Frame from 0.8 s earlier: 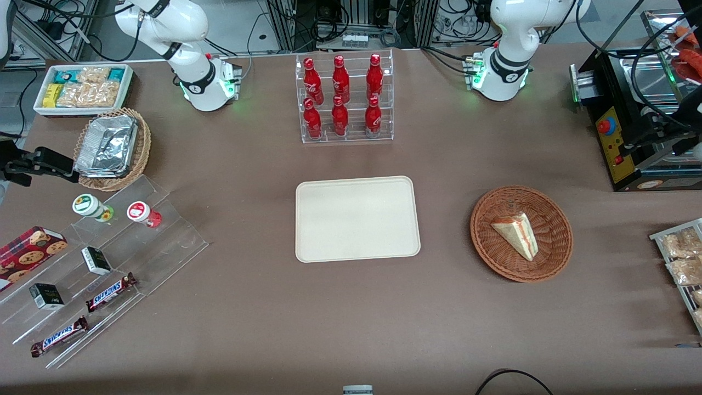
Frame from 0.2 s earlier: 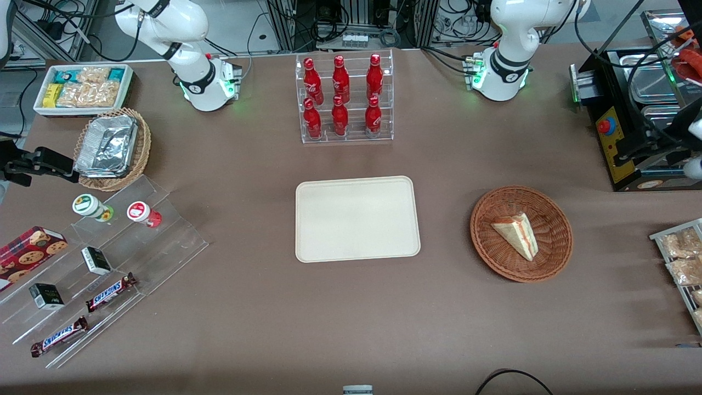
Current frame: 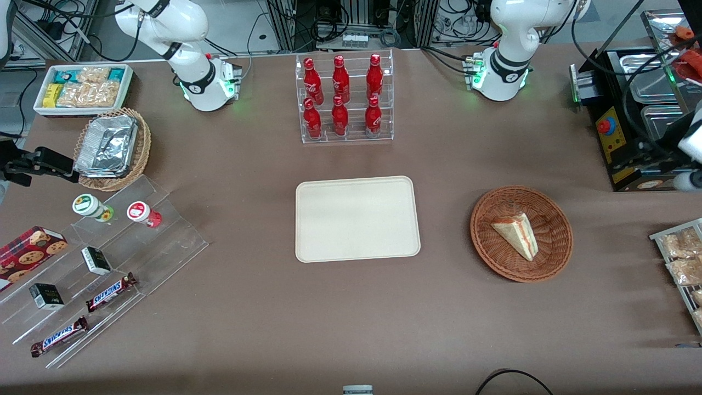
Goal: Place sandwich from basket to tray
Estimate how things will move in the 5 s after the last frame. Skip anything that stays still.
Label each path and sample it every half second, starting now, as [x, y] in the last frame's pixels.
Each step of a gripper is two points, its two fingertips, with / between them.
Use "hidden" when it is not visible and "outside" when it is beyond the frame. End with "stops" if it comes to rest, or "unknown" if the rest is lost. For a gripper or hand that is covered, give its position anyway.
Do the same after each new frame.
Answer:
triangular sandwich: [518, 235] [518, 235] [518, 235] [518, 235] [518, 235] [518, 235] [517, 234] [509, 229] [468, 225] [399, 220] [364, 217]
gripper: [612, 170]/[659, 169] [585, 197]/[624, 188] [540, 219]/[568, 202] [518, 224]/[543, 208] [511, 226]/[535, 211] [508, 229]/[530, 214] [515, 227]/[523, 221] [525, 217]/[529, 214] [464, 206]/[470, 204] [390, 205]/[395, 205] [355, 199]/[360, 200]

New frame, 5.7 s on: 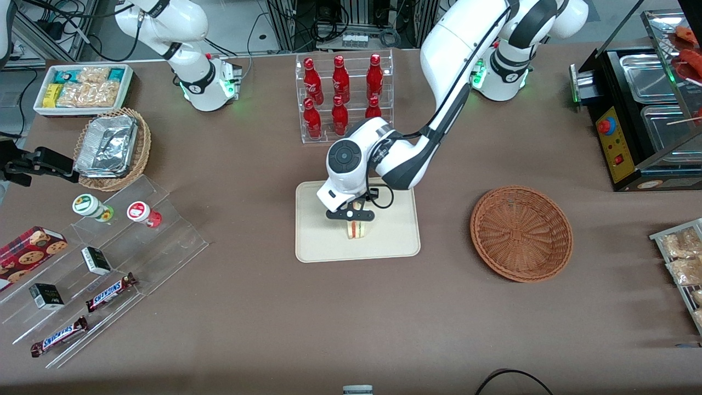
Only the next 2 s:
gripper: [352, 201]/[360, 201] [351, 205]/[383, 203] [430, 192]/[470, 184] [501, 170]/[545, 165] [576, 154]/[622, 151]

